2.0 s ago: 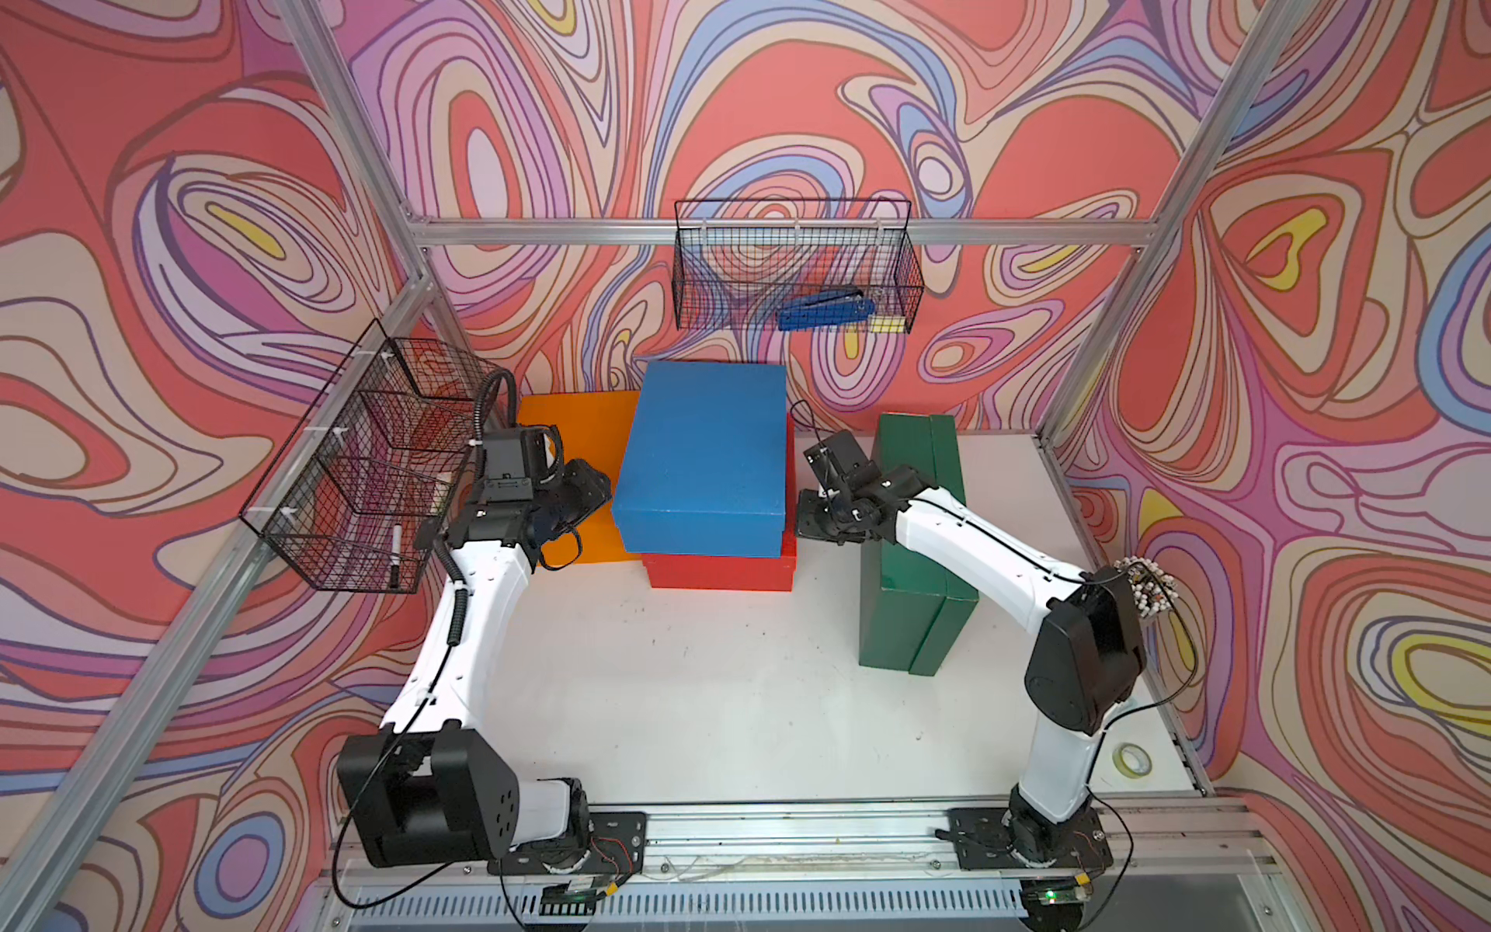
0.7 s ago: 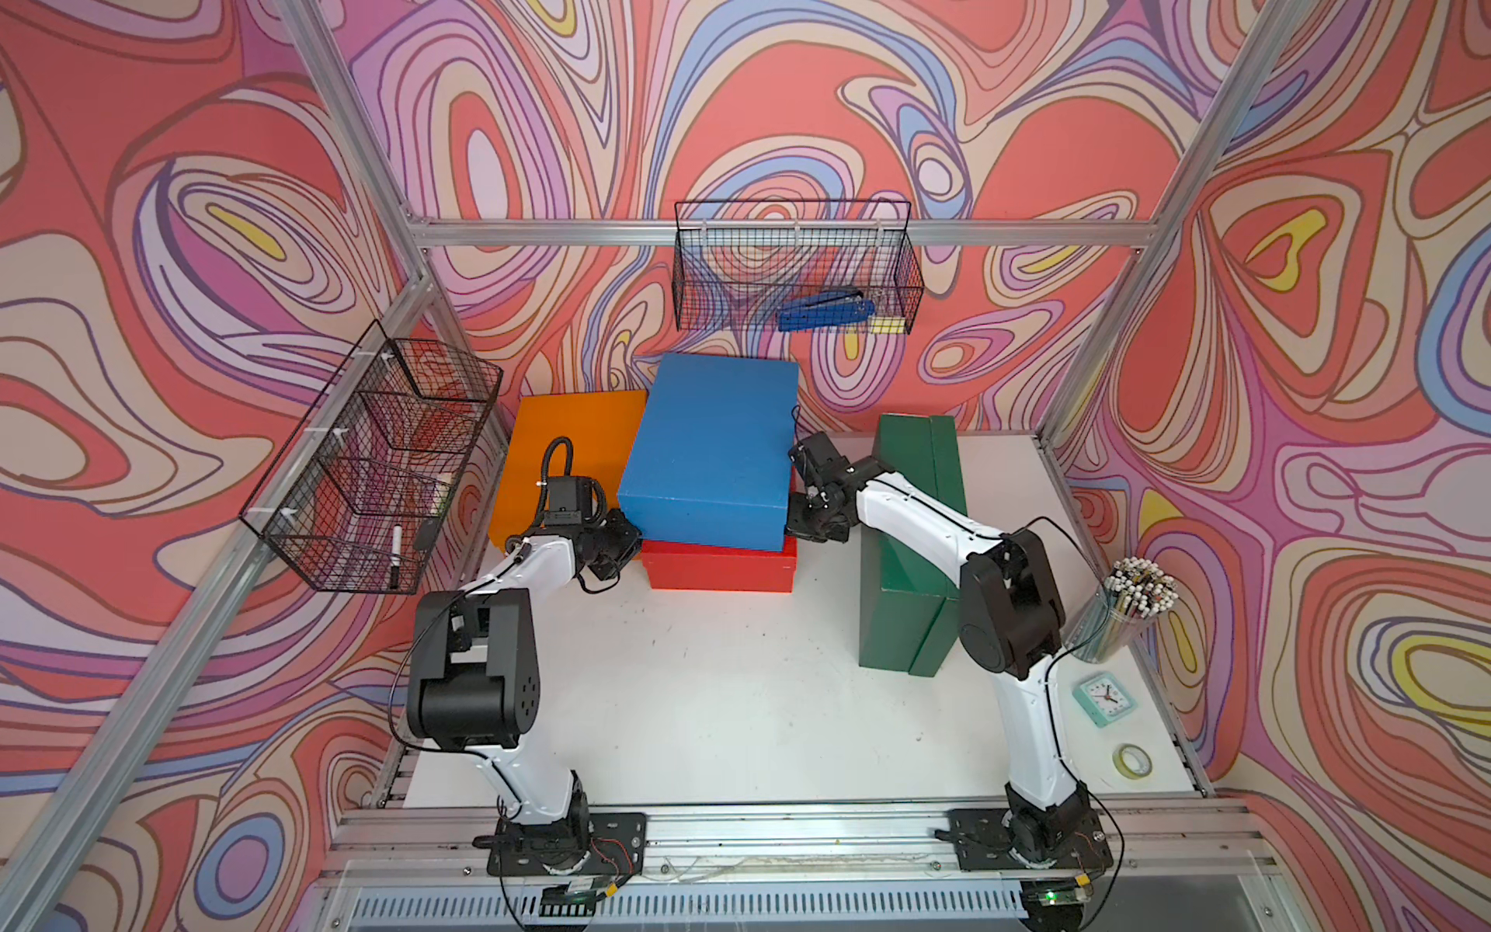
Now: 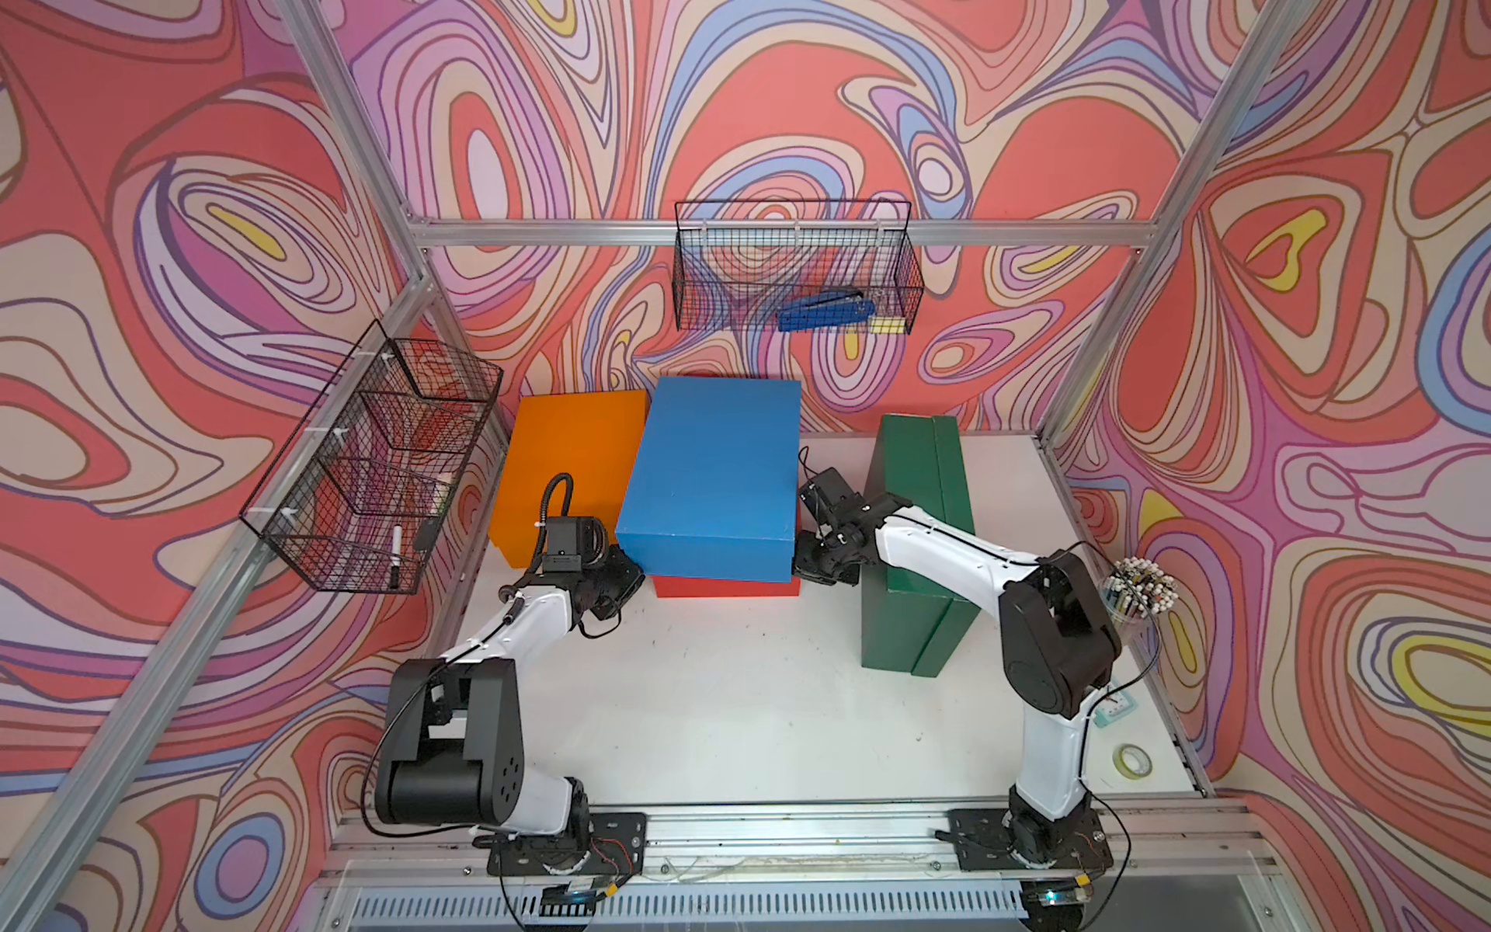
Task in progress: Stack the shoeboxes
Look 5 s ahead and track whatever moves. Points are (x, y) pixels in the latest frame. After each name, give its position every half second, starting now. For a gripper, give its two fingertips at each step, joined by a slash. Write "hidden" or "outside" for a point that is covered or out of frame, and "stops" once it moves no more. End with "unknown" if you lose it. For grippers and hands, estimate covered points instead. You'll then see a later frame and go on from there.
blue shoebox: (713, 482) (713, 480) (713, 457) (714, 453) (715, 452) (713, 458) (710, 479) (708, 510) stops
red shoebox: (724, 510) (724, 510) (724, 510) (724, 508) (724, 506) (724, 511) (720, 531) (715, 559) stops
robot's left gripper: (643, 577)/(644, 576) (637, 579)/(638, 578) (648, 556)/(649, 555) (649, 560)/(653, 555) (650, 557)/(655, 551) (648, 554)/(653, 549) (637, 586)/(642, 580) (625, 610)/(631, 604) (599, 649)/(628, 623) (566, 616)/(570, 613) (601, 515)/(656, 493)
robot's right gripper: (804, 574)/(805, 574) (806, 576)/(808, 576) (810, 529)/(811, 529) (806, 514)/(807, 515) (808, 515)/(809, 515) (802, 527)/(803, 527) (799, 559)/(800, 560) (801, 599)/(802, 599) (803, 595)/(804, 596) (819, 568)/(820, 568) (877, 519)/(884, 520)

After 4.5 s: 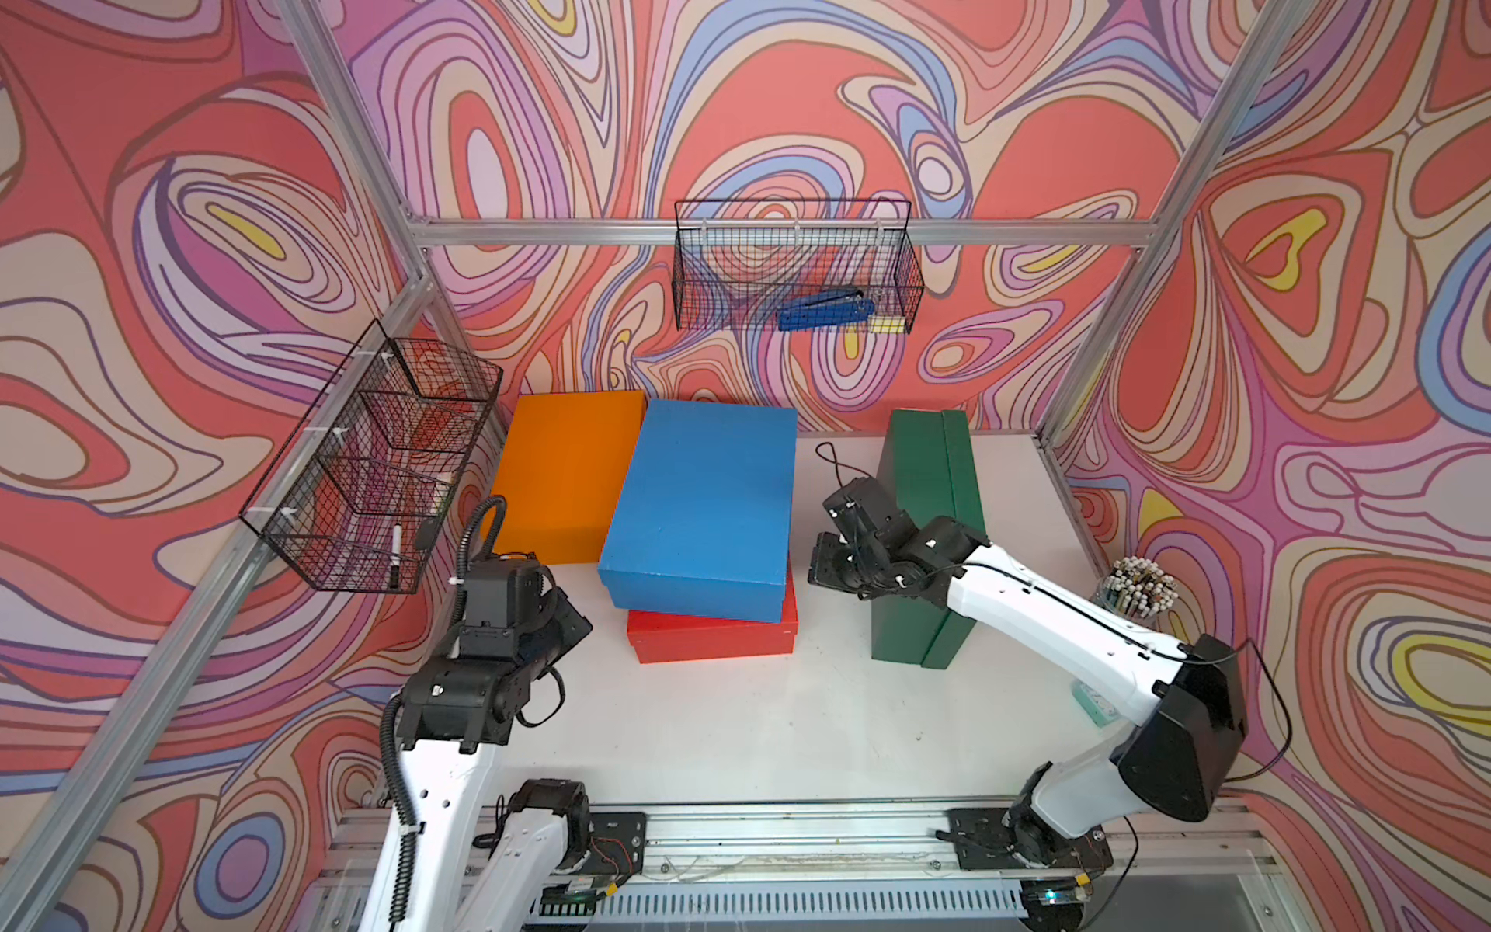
green shoebox: (929, 538) (929, 538) (929, 538) (929, 538) (928, 537) (924, 533) (920, 529) stops
robot's left gripper: (565, 616)/(570, 613) (601, 514)/(656, 492) (811, 476)/(886, 481) (866, 522)/(935, 530) (877, 539)/(939, 539) (887, 540)/(943, 534) (886, 538)/(940, 531) (873, 535)/(924, 524) (856, 530)/(908, 517) (866, 553)/(918, 543) (835, 560)/(885, 548)
robot's right gripper: (819, 568)/(820, 568) (877, 519)/(884, 520) (991, 516)/(1008, 523) (985, 506)/(1007, 521) (960, 502)/(976, 519) (959, 496)/(972, 513) (960, 499)/(974, 516) (935, 504)/(948, 516) (914, 491)/(929, 502) (882, 488)/(895, 497) (874, 494)/(888, 503)

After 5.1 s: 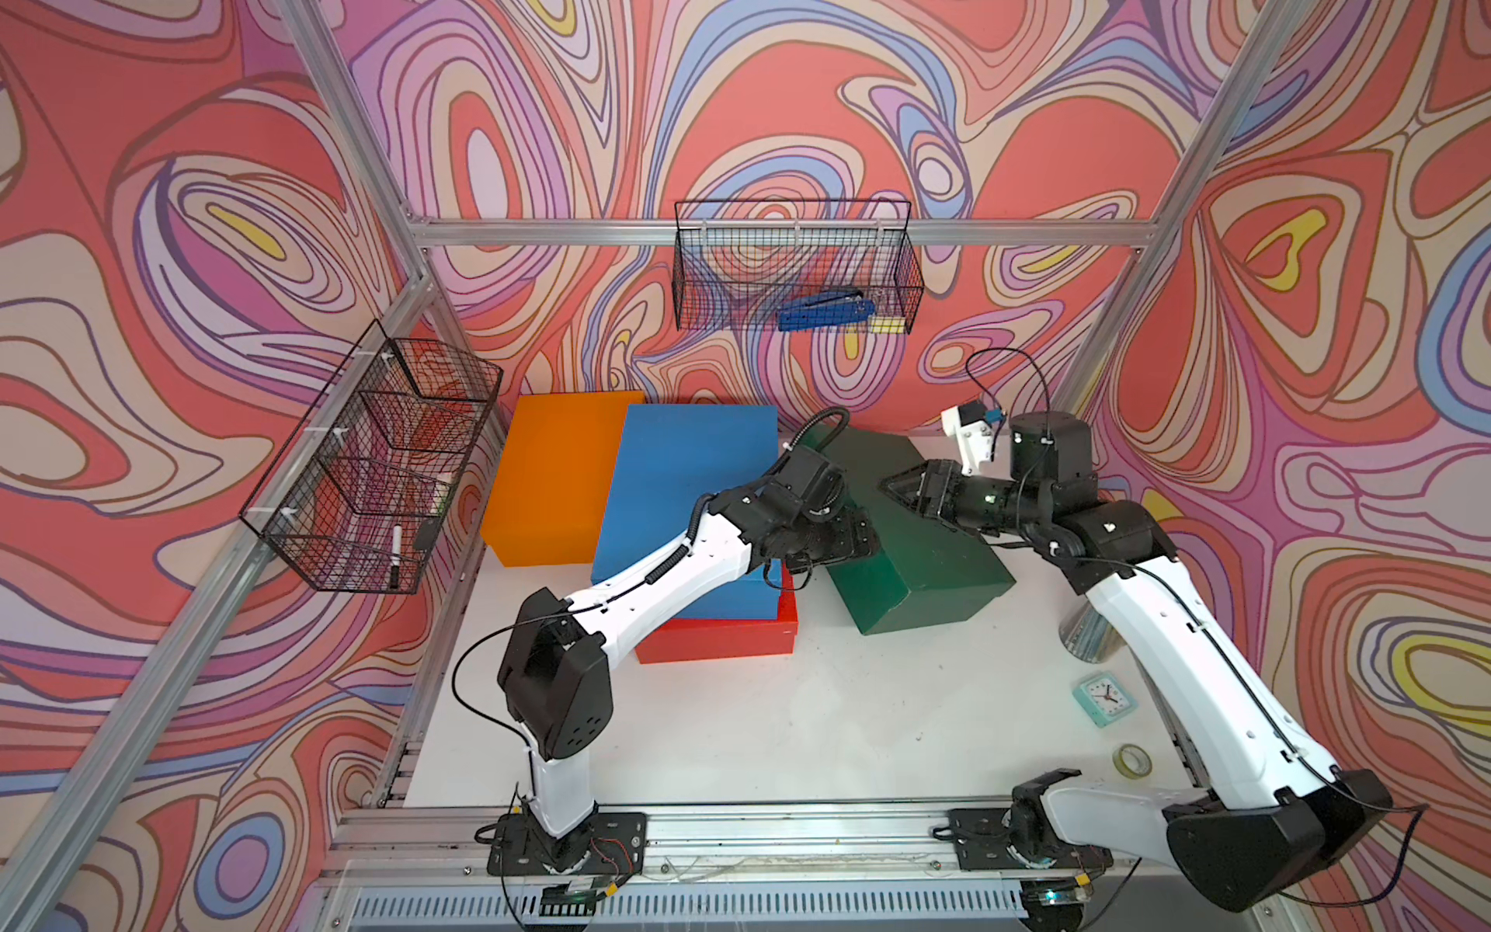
green shoebox: (909, 531) (900, 538) (892, 545) (894, 546) (904, 550) (903, 545) (903, 543) (904, 525) (907, 495) (910, 465) (827, 467)
robot's left gripper: (829, 556)/(880, 543) (826, 555)/(881, 541) (830, 587)/(890, 577) (831, 592)/(889, 581) (826, 577)/(883, 565) (824, 563)/(878, 549) (829, 558)/(882, 543) (830, 551)/(881, 535) (827, 515)/(881, 500) (823, 473)/(883, 459) (760, 469)/(829, 456)
robot's right gripper: (881, 484)/(895, 493) (931, 503)/(953, 516) (933, 516)/(977, 540) (933, 539)/(977, 564) (937, 548)/(981, 579) (940, 535)/(979, 567) (938, 531)/(970, 562) (951, 534)/(972, 557) (957, 513)/(979, 535) (968, 474)/(990, 494) (907, 476)/(932, 493)

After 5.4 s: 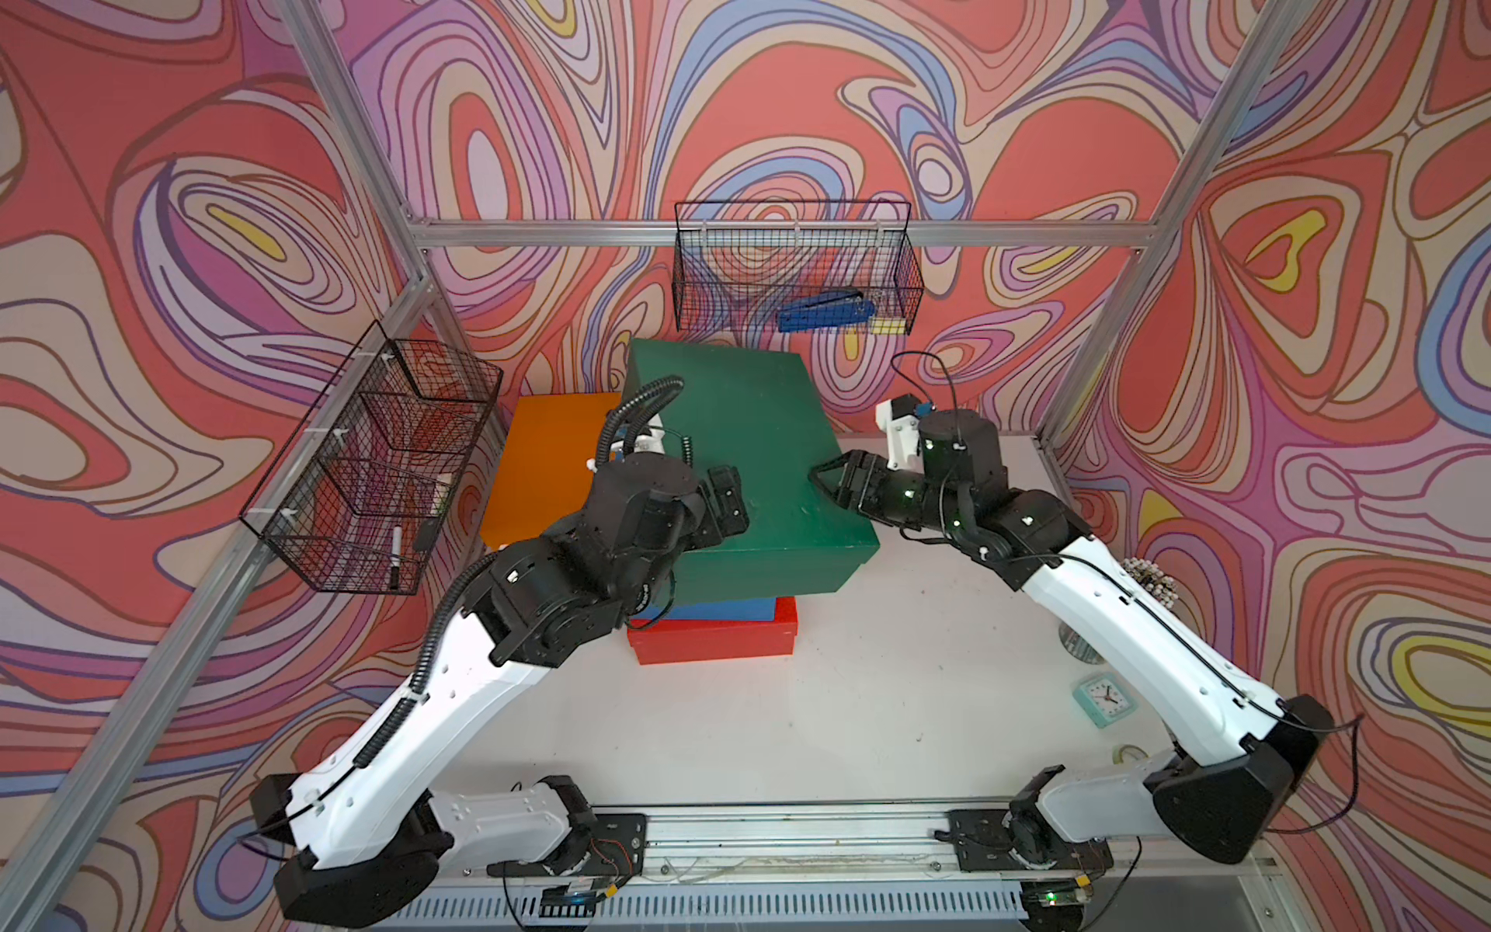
blue shoebox: (690, 515) (685, 515) (685, 515) (686, 515) (690, 515) (702, 515) (707, 515) (708, 515) (718, 513) (743, 501) (788, 495)
red shoebox: (711, 566) (711, 566) (711, 566) (711, 566) (713, 566) (720, 566) (720, 566) (720, 566) (724, 564) (743, 555) (778, 553)
green shoebox: (743, 475) (711, 478) (692, 468) (692, 468) (694, 468) (697, 468) (706, 468) (708, 468) (718, 466) (755, 452) (794, 450)
robot's left gripper: (668, 491)/(742, 474) (615, 499)/(680, 471) (588, 471)/(643, 433) (526, 488)/(579, 442) (577, 547)/(587, 535) (594, 552)/(603, 541) (599, 555)/(606, 546) (589, 609)/(590, 608) (626, 628)/(627, 627) (662, 616)/(663, 615) (684, 602)/(685, 601)
robot's right gripper: (810, 473)/(838, 485) (764, 464)/(800, 478) (747, 470)/(790, 480) (819, 451)/(866, 462) (825, 505)/(826, 506) (793, 525)/(794, 525) (827, 516)/(828, 516) (828, 552)/(829, 552) (821, 582)/(822, 582) (828, 598)/(829, 598) (852, 611)/(853, 612)

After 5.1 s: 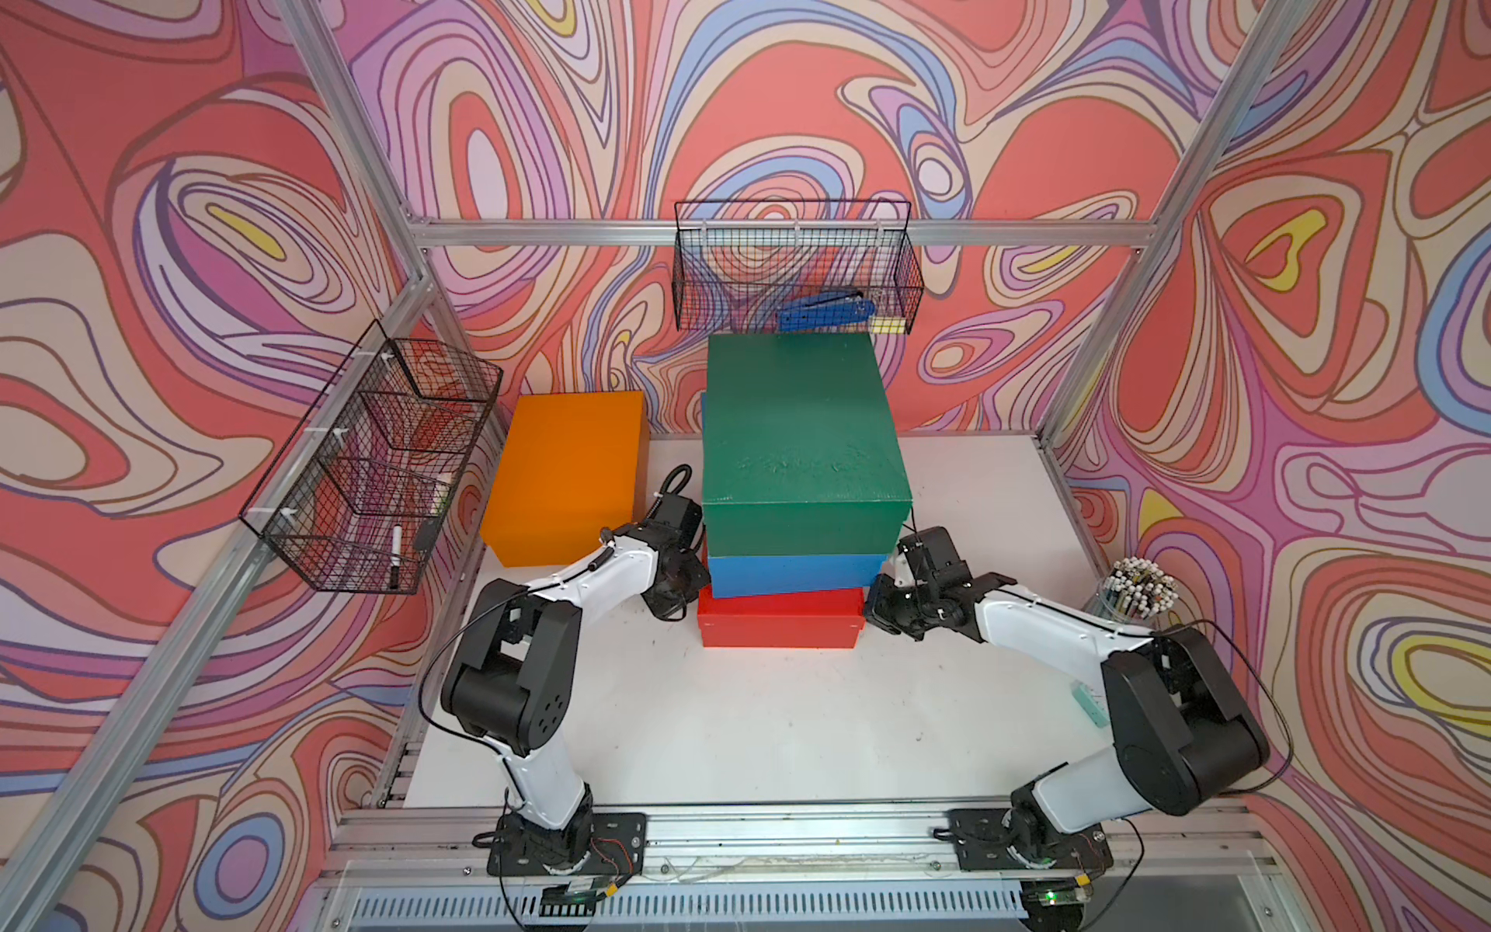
blue shoebox: (797, 494) (827, 494) (848, 506) (867, 510) stops
red shoebox: (785, 552) (813, 555) (834, 569) (854, 578) stops
green shoebox: (801, 450) (836, 450) (856, 459) (883, 465) (896, 466) stops
robot's left gripper: (689, 597)/(690, 597) (716, 588)/(717, 587) (735, 594)/(736, 594) (758, 610)/(759, 609) (770, 618)/(771, 618) (711, 588)/(722, 582) (625, 552)/(676, 523) (579, 541)/(638, 508) (545, 536)/(604, 497) (496, 564)/(556, 520) (511, 548)/(570, 514)
robot's right gripper: (856, 613)/(857, 613) (881, 624)/(882, 625) (900, 647)/(901, 648) (928, 650)/(930, 650) (952, 623)/(954, 623) (977, 625)/(978, 626) (1055, 564)/(1057, 564) (980, 424)/(983, 426) (720, 423)/(724, 423) (623, 541)/(627, 539) (628, 599)/(632, 597)

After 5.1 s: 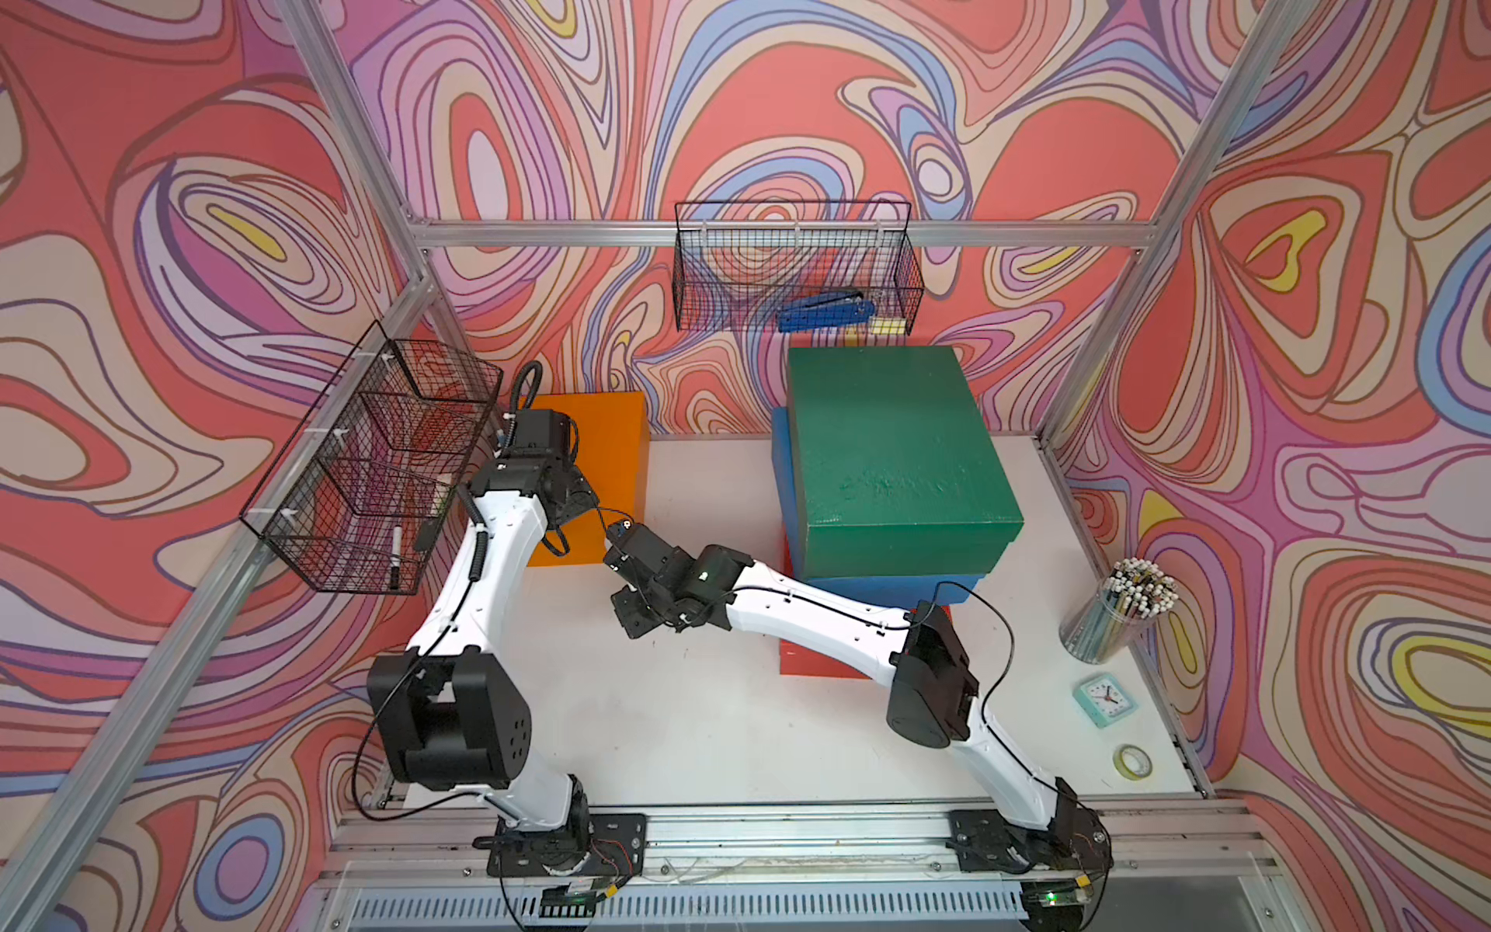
orange shoebox: (568, 478) (571, 479) (573, 480) (574, 481) (575, 482) (575, 482) (583, 503) (612, 536) (629, 552) (631, 544) (634, 534)
robot's left gripper: (512, 529)/(570, 498) (554, 499)/(592, 481) (586, 504)/(587, 504) (611, 548)/(612, 547) (584, 450)/(586, 450) (596, 475)/(597, 475) (594, 515)/(596, 514) (637, 554)/(638, 554) (566, 521)/(612, 495) (566, 481)/(615, 456) (563, 474)/(611, 453)
robot's right gripper: (631, 602)/(635, 600) (674, 590)/(677, 588) (673, 572)/(677, 571) (680, 564)/(684, 563) (686, 554)/(690, 554) (697, 559)/(701, 558) (699, 574)/(704, 574) (683, 580)/(700, 578) (685, 578)/(719, 575) (665, 591)/(705, 591) (660, 573)/(698, 578)

